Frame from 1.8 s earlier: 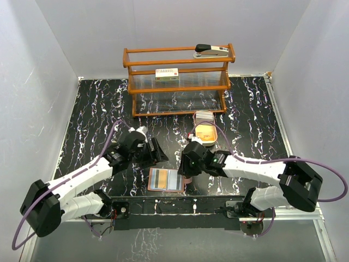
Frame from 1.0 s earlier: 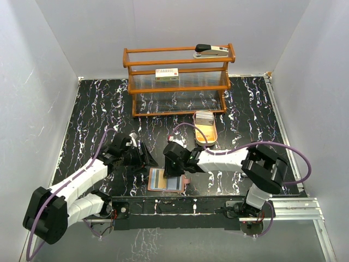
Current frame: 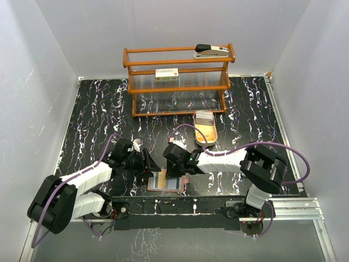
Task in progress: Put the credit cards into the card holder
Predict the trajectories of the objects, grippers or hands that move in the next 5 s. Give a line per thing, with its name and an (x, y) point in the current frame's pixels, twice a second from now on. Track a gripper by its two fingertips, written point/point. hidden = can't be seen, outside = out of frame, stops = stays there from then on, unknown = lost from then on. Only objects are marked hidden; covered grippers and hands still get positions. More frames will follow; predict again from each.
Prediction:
pink card holder: (166, 180) (166, 180) (166, 181) (166, 181) (166, 181) (166, 180) (167, 179) (171, 175) (173, 172) stops
robot's left gripper: (153, 175)/(160, 170) (157, 172)/(159, 170) (157, 171)/(159, 170) (160, 174)/(164, 171) (168, 178)/(174, 175) (152, 175)/(162, 172) (146, 182)/(156, 179) (153, 179)/(157, 178) (153, 173)/(162, 171) (152, 163)/(163, 162) (145, 162)/(157, 163)
robot's right gripper: (166, 177)/(167, 177) (166, 177)/(167, 176) (166, 176)/(167, 175) (170, 172)/(176, 171) (184, 177)/(189, 177) (187, 177)/(194, 177) (191, 179)/(193, 178) (191, 169)/(192, 169) (190, 152)/(198, 151) (208, 120)/(217, 117) (203, 122)/(210, 113)

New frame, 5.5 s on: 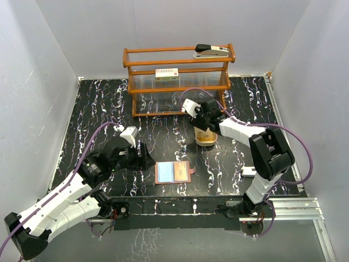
silver credit card: hidden hidden hidden hidden hidden hidden (207, 124) (209, 131) stops
robot's right gripper: (201, 122)/(207, 111) (203, 120)/(209, 109) (203, 121)/(208, 111) (205, 119)/(210, 109) (206, 118)/(210, 108) (207, 117)/(210, 109) (208, 113)/(211, 108) (208, 112)/(213, 105) (206, 119)/(215, 109) (207, 122)/(213, 111) (208, 118)/(213, 109)

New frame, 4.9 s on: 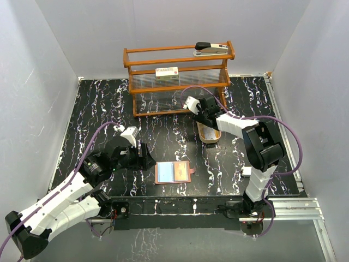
grey card with black stripe: hidden hidden hidden hidden hidden hidden (195, 132) (182, 159) (179, 165) (177, 169) (177, 172)
robot's left gripper: (142, 161)/(155, 162) (142, 161)/(155, 162) (142, 161)/(156, 162) (142, 161)/(156, 162) (143, 161)/(156, 162) (144, 164)/(157, 163) (150, 167)/(156, 167) (154, 171)/(155, 170) (157, 171)/(158, 171) (156, 176)/(157, 175) (156, 176)/(157, 175)
robot's right gripper: (208, 118)/(213, 109) (208, 117)/(212, 110) (208, 116)/(212, 109) (210, 114)/(212, 111) (210, 114)/(212, 112) (205, 113)/(206, 112) (195, 132)/(196, 132) (182, 160)/(183, 161) (177, 165)/(178, 166) (178, 172)/(179, 172) (179, 171)/(180, 172)

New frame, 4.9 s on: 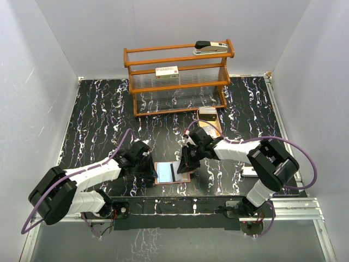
grey card with black stripe: (176, 172) (178, 172) (177, 172) (176, 171) (174, 171) (174, 171) (176, 171) (172, 172) (169, 172) stops
robot's right gripper: (178, 172)/(179, 172) (180, 172)/(181, 172) (179, 172)/(180, 173) (178, 171)/(179, 171) (176, 171)/(177, 171) (175, 170)/(177, 171) (177, 166)/(184, 167) (171, 169)/(179, 170) (168, 170)/(175, 171) (168, 168)/(176, 169) (165, 169)/(172, 170)

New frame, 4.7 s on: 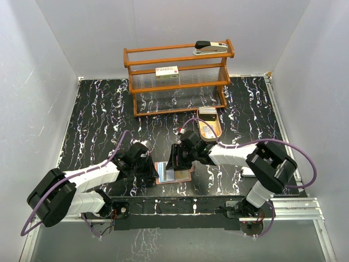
robot's left gripper: (158, 176)/(159, 176) (156, 178)/(157, 178) (153, 174)/(154, 174) (152, 175)/(154, 174) (153, 177)/(154, 177) (154, 177)/(156, 176) (149, 170)/(156, 167) (140, 161)/(158, 159) (131, 150)/(151, 152) (127, 149)/(147, 150) (126, 149)/(146, 150)
robot's right gripper: (166, 168)/(174, 169) (164, 171)/(171, 172) (164, 168)/(171, 168) (164, 167)/(172, 167) (162, 168)/(170, 169) (161, 167)/(168, 168) (163, 151)/(171, 148) (188, 124)/(195, 117) (206, 122)/(210, 114) (207, 120)/(211, 111) (208, 117)/(212, 109)

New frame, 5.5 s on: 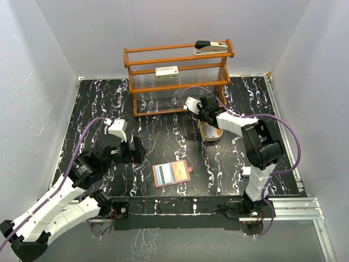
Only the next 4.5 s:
black credit card: hidden hidden hidden hidden hidden hidden (188, 134) (187, 140) (186, 146) (183, 151)
robot's left gripper: (126, 149)/(146, 150) (126, 149)/(146, 150) (126, 149)/(146, 150) (126, 149)/(146, 150) (126, 149)/(146, 150) (139, 153)/(157, 153) (158, 153)/(168, 148) (173, 143)/(181, 140) (181, 140)/(181, 140) (177, 146)/(177, 146)
robot's right gripper: (209, 116)/(212, 109) (210, 115)/(213, 109) (211, 113)/(213, 109) (212, 112)/(213, 109) (211, 109)/(212, 108) (204, 113)/(205, 112) (194, 129)/(195, 129) (193, 144)/(193, 143) (193, 147)/(193, 147) (192, 149)/(193, 149)

